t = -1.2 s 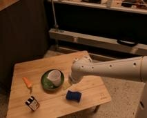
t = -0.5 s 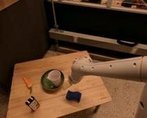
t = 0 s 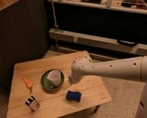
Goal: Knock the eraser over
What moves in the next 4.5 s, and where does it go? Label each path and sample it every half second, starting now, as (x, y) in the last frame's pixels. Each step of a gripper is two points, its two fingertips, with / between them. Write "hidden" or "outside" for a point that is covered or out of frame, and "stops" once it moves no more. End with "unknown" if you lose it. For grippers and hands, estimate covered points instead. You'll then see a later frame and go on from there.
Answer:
robot's right gripper: (64, 87)/(76, 78) (64, 87)/(76, 78) (64, 87)/(76, 78) (64, 88)/(77, 77) (52, 89)/(61, 79) (45, 86)/(49, 80) (43, 88)/(47, 81) (33, 101)/(37, 94) (30, 112)/(34, 105) (23, 111)/(27, 104)

